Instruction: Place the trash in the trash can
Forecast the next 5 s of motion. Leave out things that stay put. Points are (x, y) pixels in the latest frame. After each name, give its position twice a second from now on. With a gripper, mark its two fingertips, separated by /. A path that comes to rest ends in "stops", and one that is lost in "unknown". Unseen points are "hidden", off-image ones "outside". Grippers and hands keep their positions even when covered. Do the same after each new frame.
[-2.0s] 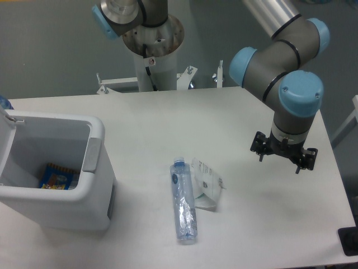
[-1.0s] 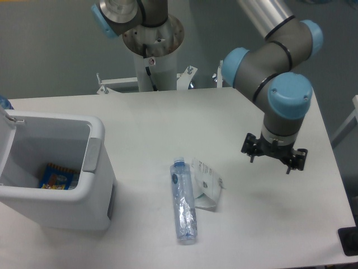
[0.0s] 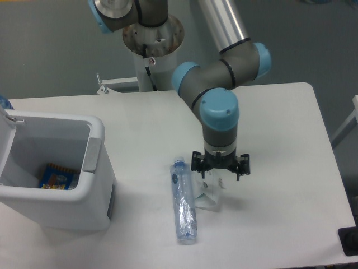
white plastic wrapper: (207, 186) (207, 186) (209, 188) (218, 193) (222, 199) (211, 204) (188, 209) (147, 208) (90, 185) (59, 165) (60, 169)
gripper: (236, 178)/(204, 176) (221, 182)/(190, 180) (215, 188)/(204, 187) (212, 188)/(212, 188) (227, 191)/(227, 191) (223, 201)/(223, 201) (204, 197)/(204, 197) (154, 194)/(154, 194) (92, 167)/(92, 167) (62, 143)/(62, 143) (87, 149)/(41, 138)

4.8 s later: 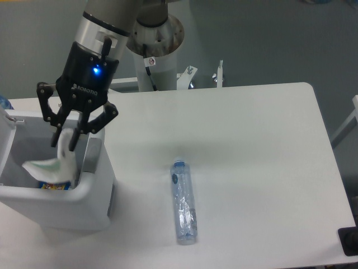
white plastic wrapper: (55, 163) (72, 180) stops
gripper: (77, 149)/(46, 142) (90, 156)/(42, 145) (142, 190)/(93, 185) (223, 204)/(184, 211) (243, 215)/(208, 225) (232, 227)/(198, 235) (213, 233)/(180, 238) (205, 231)/(172, 232) (204, 230)/(172, 231) (198, 230)/(175, 231) (191, 229)/(178, 229)

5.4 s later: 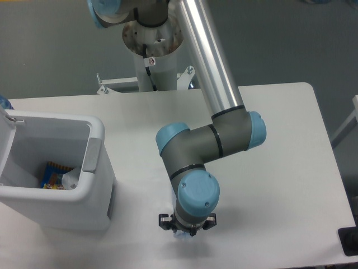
clear plastic bottle: (181, 200) (191, 198) (195, 196) (181, 186) (140, 170) (92, 165) (52, 168) (43, 171) (43, 173) (43, 174) (40, 179)
gripper: (190, 229)/(177, 229) (202, 229)/(190, 229) (212, 221)/(198, 220) (197, 203)/(179, 199) (155, 183)/(135, 175) (92, 178)/(72, 167) (56, 184)/(35, 172) (29, 194)/(10, 182) (38, 192)/(9, 172) (68, 187)/(23, 155) (148, 185)/(99, 159)

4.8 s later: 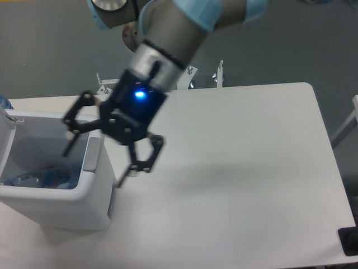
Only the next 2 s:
gripper: (115, 185)/(67, 156) (213, 188)/(165, 167) (303, 186)/(262, 183) (307, 168)/(269, 163) (305, 163)/(269, 150)

